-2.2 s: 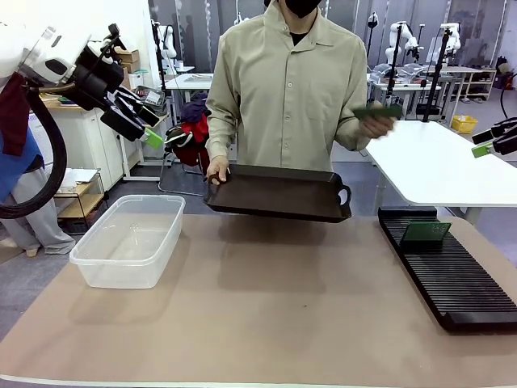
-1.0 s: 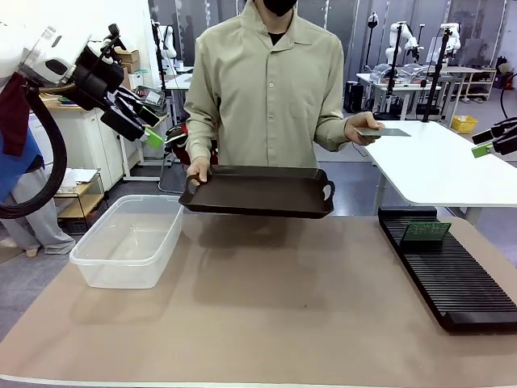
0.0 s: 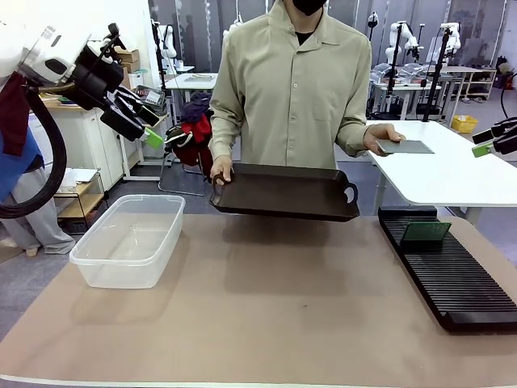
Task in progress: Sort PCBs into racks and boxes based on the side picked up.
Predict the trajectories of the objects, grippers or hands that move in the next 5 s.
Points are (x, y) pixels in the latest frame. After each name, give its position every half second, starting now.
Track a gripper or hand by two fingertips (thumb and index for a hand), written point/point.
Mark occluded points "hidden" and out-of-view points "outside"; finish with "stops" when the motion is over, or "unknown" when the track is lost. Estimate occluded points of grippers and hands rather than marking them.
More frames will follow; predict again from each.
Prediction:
robot's right gripper: (473, 142)/(473, 153) (470, 142)/(470, 148) (462, 143)/(465, 129) (451, 148)/(457, 125) (448, 148)/(455, 124) (431, 156)/(438, 131) (419, 155)/(426, 128) (410, 146)/(415, 133) (412, 143)/(417, 132) (414, 139)/(414, 138) (414, 139)/(415, 138)

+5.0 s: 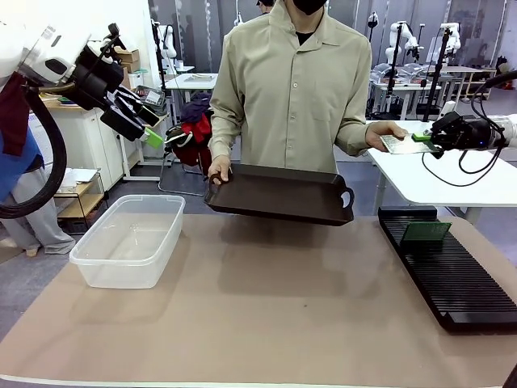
green circuit board: (410, 144) (410, 144) (410, 144) (410, 144) (410, 144) (410, 144) (410, 144) (419, 140) (442, 143) (458, 167) (461, 190)
hand on the left: (225, 180)/(217, 183) (226, 180)/(218, 183) (226, 179)/(218, 183) (225, 180)/(217, 183) (222, 180)/(214, 183) (218, 180)/(210, 183) (214, 180)/(206, 183) (219, 179)/(211, 184) (228, 179)/(222, 185) stops
hand on the right: (406, 135)/(394, 148) (406, 135)/(394, 148) (406, 135)/(394, 148) (404, 130)/(391, 152) (393, 133)/(382, 159) (369, 147)/(365, 168) (346, 162)/(348, 178) (339, 172)/(344, 185) (349, 174)/(354, 188) stops
robot's right gripper: (414, 139)/(415, 138) (415, 139)/(415, 138) (414, 139)/(415, 138) (414, 139)/(415, 138) (414, 139)/(415, 138) (414, 139)/(415, 138) (414, 139)/(415, 138) (424, 133)/(425, 133) (453, 127)/(453, 127) (472, 161)/(472, 161) (472, 177)/(473, 178)

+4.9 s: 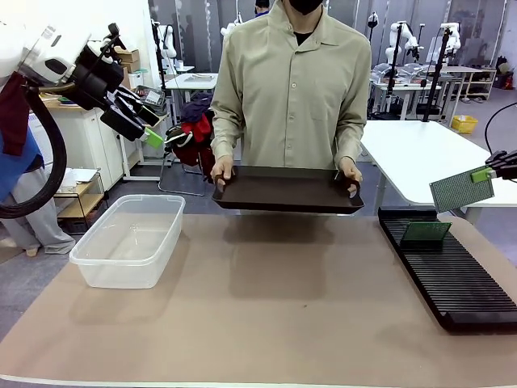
green circuit board: (462, 189) (457, 192) (461, 204) (454, 218) (449, 227) (451, 231) (454, 241) (458, 251) (455, 255) stops
robot's right gripper: (472, 179)/(472, 179) (467, 182)/(468, 182) (472, 194)/(472, 194) (467, 210)/(467, 211) (459, 216)/(459, 216) (459, 220)/(460, 220) (464, 231)/(464, 232) (468, 242)/(469, 243) (464, 247)/(465, 247) (461, 246)/(462, 247) (460, 246)/(460, 246)

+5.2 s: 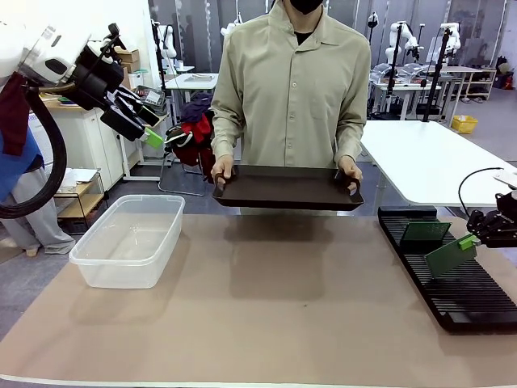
green circuit board: (451, 256) (456, 260) (460, 264) stops
robot's right gripper: (460, 246)/(461, 246) (458, 246)/(467, 253) (457, 242)/(476, 257) (459, 234)/(484, 254) (466, 211)/(487, 227) (463, 177)/(477, 183) (465, 172)/(475, 176) (465, 172)/(475, 177) (465, 172)/(475, 177) (466, 169)/(476, 173) (471, 145)/(473, 147)

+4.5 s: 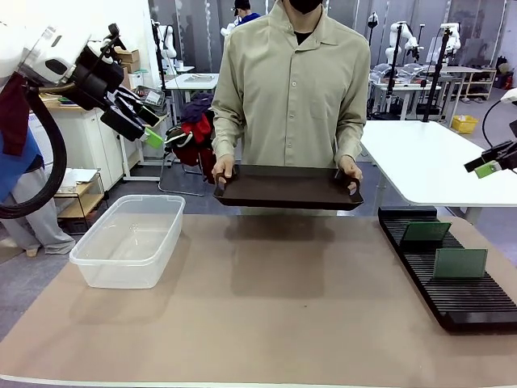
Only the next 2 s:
robot's right gripper: (466, 169)/(476, 173) (471, 145)/(473, 147) (469, 134)/(471, 138) (478, 130)/(475, 135) (488, 132)/(482, 137)

